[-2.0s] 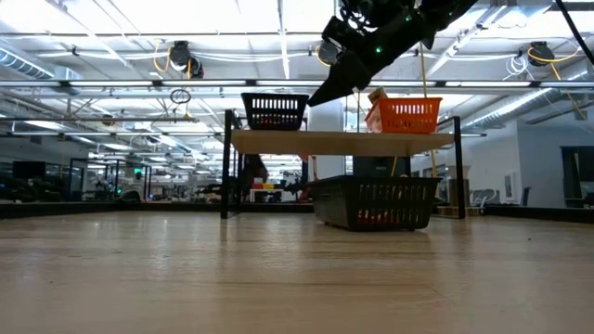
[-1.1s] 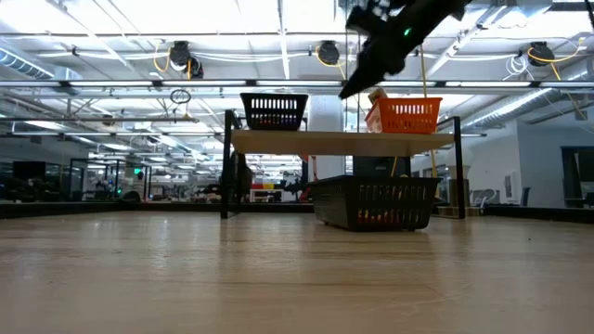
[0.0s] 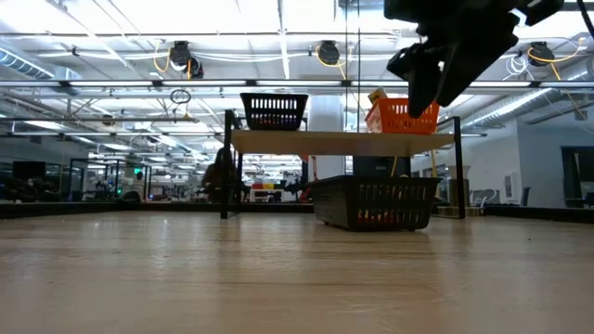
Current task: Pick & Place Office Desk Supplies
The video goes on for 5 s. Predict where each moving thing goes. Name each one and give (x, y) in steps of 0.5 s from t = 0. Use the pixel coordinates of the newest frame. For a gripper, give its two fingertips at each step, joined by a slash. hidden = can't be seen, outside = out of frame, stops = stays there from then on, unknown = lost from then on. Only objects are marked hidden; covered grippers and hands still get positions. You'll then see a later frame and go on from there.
black plastic basket: (373, 202) (373, 202) (373, 202) (374, 201) (384, 162) (404, 85) (396, 71) (394, 30) (377, 24) (377, 27) (368, 51)
robot's right gripper: (442, 98)/(420, 111) (425, 137)/(400, 146) (423, 194)/(400, 196) (417, 215)/(401, 215) (428, 195)/(428, 195) (431, 81)/(431, 81) (415, 68)/(415, 68) (411, 20)/(411, 20) (398, 20)/(398, 20) (395, 29)/(395, 29) (387, 40)/(387, 40)

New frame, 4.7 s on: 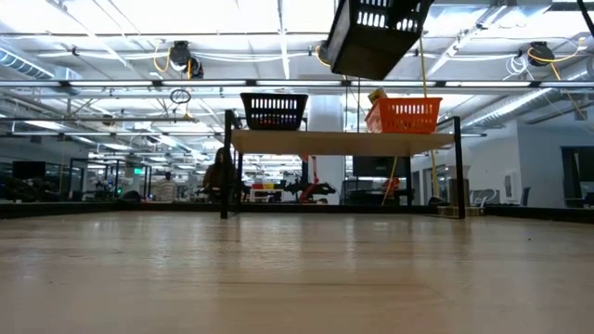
black plastic basket: (378, 28) (363, 63) (356, 73) (352, 76) (351, 83) (351, 88) (350, 91) (347, 102) (344, 107) (340, 113) (339, 116)
robot's right gripper: (393, 28)/(393, 28) (383, 58)/(383, 58) (374, 73)/(374, 73) (368, 73)/(368, 73) (365, 82)/(365, 82) (364, 87)/(364, 87) (364, 90)/(364, 90) (357, 104)/(357, 104) (355, 128)/(355, 128) stops

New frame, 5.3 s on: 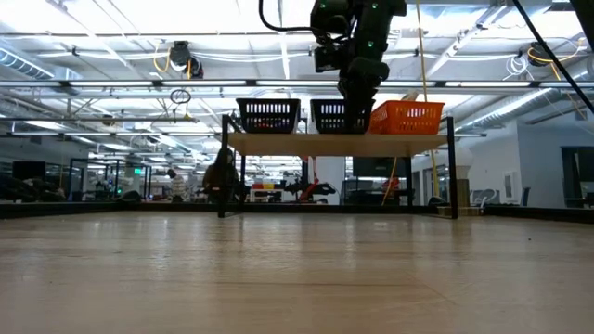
robot's left gripper: outside outside outside outside outside outside outside outside (243, 18)/outside (262, 44)/outside (262, 44)/outside
robot's right gripper: (352, 128)/(352, 128) (354, 128)/(351, 128) (353, 121)/(351, 122) (358, 76)/(354, 81) outside outside outside outside outside outside outside

